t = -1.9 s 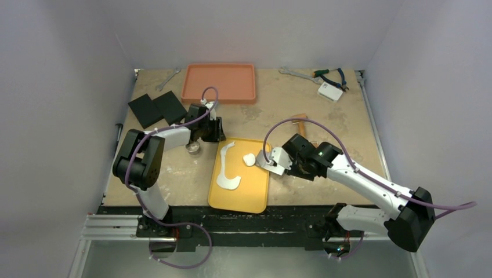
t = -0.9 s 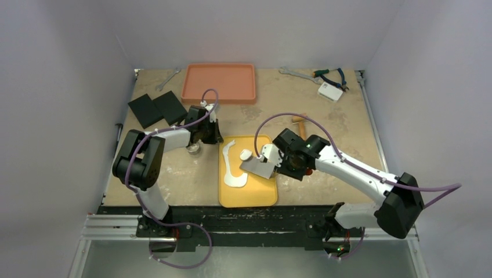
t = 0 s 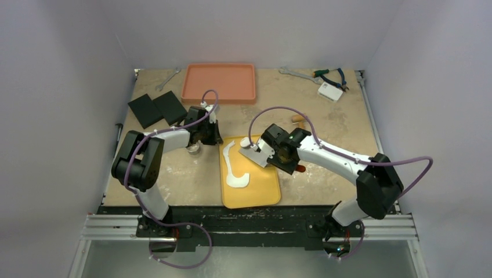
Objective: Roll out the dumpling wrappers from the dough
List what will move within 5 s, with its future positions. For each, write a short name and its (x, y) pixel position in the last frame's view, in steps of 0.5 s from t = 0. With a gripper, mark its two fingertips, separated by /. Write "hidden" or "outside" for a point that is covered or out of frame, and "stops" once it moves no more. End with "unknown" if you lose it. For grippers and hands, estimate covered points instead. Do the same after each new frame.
metal spatula with red-brown handle: (267, 160) (266, 158) (266, 156) (269, 148) (272, 122) (264, 120) (264, 128) (262, 131) (260, 132) (260, 130) (267, 127)
robot's right gripper: (290, 171)/(293, 165) (288, 167)/(291, 162) (286, 163)/(289, 157) (293, 168)/(296, 162) (294, 136)/(298, 130) (285, 132)/(288, 127) (285, 138)/(288, 132) (285, 141)/(288, 135) (283, 143)/(285, 137) (282, 142)/(285, 136) (289, 145)/(293, 140)

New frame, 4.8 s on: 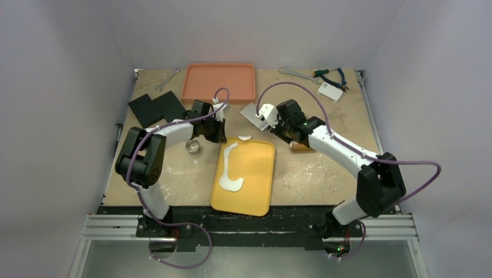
round dough wrapper: (244, 137) (245, 138) (246, 140) (247, 144) (248, 148) stops
metal spatula with red-brown handle: (264, 123) (271, 133) (273, 138) (268, 139) (266, 140) (266, 143) (268, 149) (272, 138) (275, 128) (270, 130) (265, 131)
robot's left gripper: (227, 141)/(227, 141) (226, 141)/(226, 141) (228, 145)/(228, 145) (228, 145)/(229, 146) (233, 145)/(233, 145) (232, 145)/(235, 147) (233, 145)/(235, 146) (232, 142)/(234, 144) (230, 142)/(234, 144) (225, 144)/(230, 145) (226, 147)/(230, 148)
robot's right gripper: (284, 135)/(288, 130) (296, 145)/(299, 140) (299, 143)/(299, 137) (293, 145)/(294, 139) (288, 145)/(289, 139) (287, 143)/(288, 137) (296, 156)/(296, 149) (304, 156)/(305, 149) (299, 131)/(299, 124) (297, 125)/(294, 119) (285, 125)/(281, 120)

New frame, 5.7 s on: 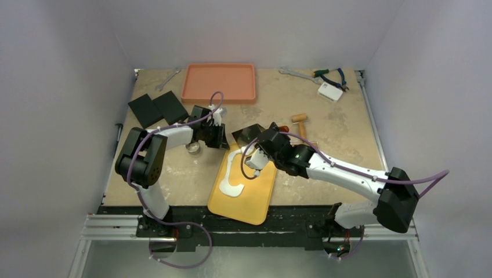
round dough wrapper: (248, 150) (250, 152) (253, 155) (255, 158) (256, 157) stops
metal spatula with red-brown handle: (258, 134) (265, 137) (272, 141) (280, 148) (285, 142) (290, 136) (288, 137) (283, 141) (280, 146) (278, 152) (280, 151)
robot's left gripper: (228, 148)/(229, 148) (229, 148)/(229, 148) (229, 148)/(229, 148) (228, 148)/(228, 148) (234, 144)/(238, 147) (238, 149)/(240, 156) (238, 155)/(240, 163) (241, 154)/(243, 163) (242, 151)/(245, 160) (242, 147)/(246, 155) (242, 147)/(246, 154)
robot's right gripper: (278, 128)/(273, 124) (282, 130)/(278, 126) (294, 135)/(290, 130) (304, 148)/(300, 142) (303, 150)/(301, 144) (312, 142)/(313, 135) (307, 142)/(307, 135) (306, 147)/(306, 140) (307, 147)/(307, 141) (305, 151)/(305, 144) (309, 163)/(308, 156)

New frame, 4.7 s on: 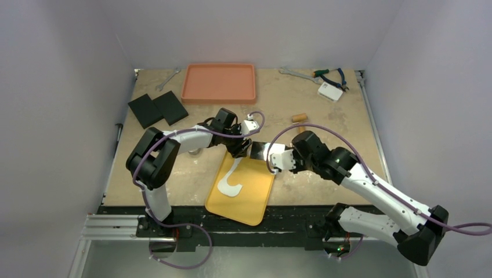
yellow cutting board: (241, 184) (241, 184) (241, 184) (241, 184) (241, 184) (241, 182) (241, 180) (238, 177) stops
hook-shaped dough strip: (231, 177) (231, 177) (231, 177) (231, 177) (231, 177) (230, 175) (229, 174) (226, 170) stops
metal spatula with red-brown handle: (278, 154) (282, 146) (285, 136) (282, 140) (280, 145) (280, 156) (281, 166) stops
robot's left gripper: (242, 147)/(246, 154) (242, 147)/(246, 154) (242, 147)/(246, 154) (241, 146)/(245, 154) (240, 146)/(245, 154) (239, 144)/(244, 152) (237, 142)/(242, 150) (230, 139)/(236, 146) (230, 136)/(237, 145) (231, 131)/(238, 140) (225, 129)/(234, 140)
robot's right gripper: (306, 156)/(305, 149) (313, 163)/(312, 156) (312, 144)/(313, 137) (304, 145)/(304, 138) (302, 148)/(302, 142) (301, 165)/(300, 158) (311, 167)/(309, 160) (313, 169)/(312, 162) (307, 167)/(307, 160) (309, 166)/(309, 159) (313, 166)/(313, 159)

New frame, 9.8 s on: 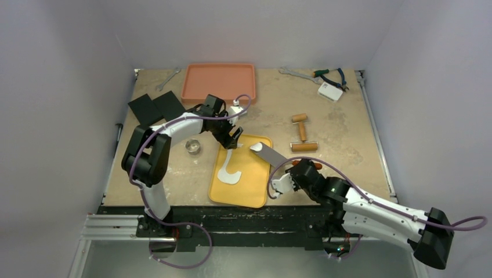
round dough wrapper: (256, 147) (254, 147) (253, 149) (252, 149) (251, 149) (255, 149) (258, 159) stops
metal spatula with red-brown handle: (280, 159) (278, 158) (277, 158) (275, 159) (273, 160) (275, 162) (282, 165) (285, 166) stops
robot's right gripper: (304, 163)/(303, 160) (301, 161)/(300, 158) (303, 165)/(300, 159) (305, 169)/(296, 150) (296, 172)/(290, 150) (298, 183)/(292, 160) (299, 174)/(305, 151) (304, 175)/(313, 155) (307, 178)/(314, 158) (314, 179)/(316, 169) (317, 177)/(318, 171)

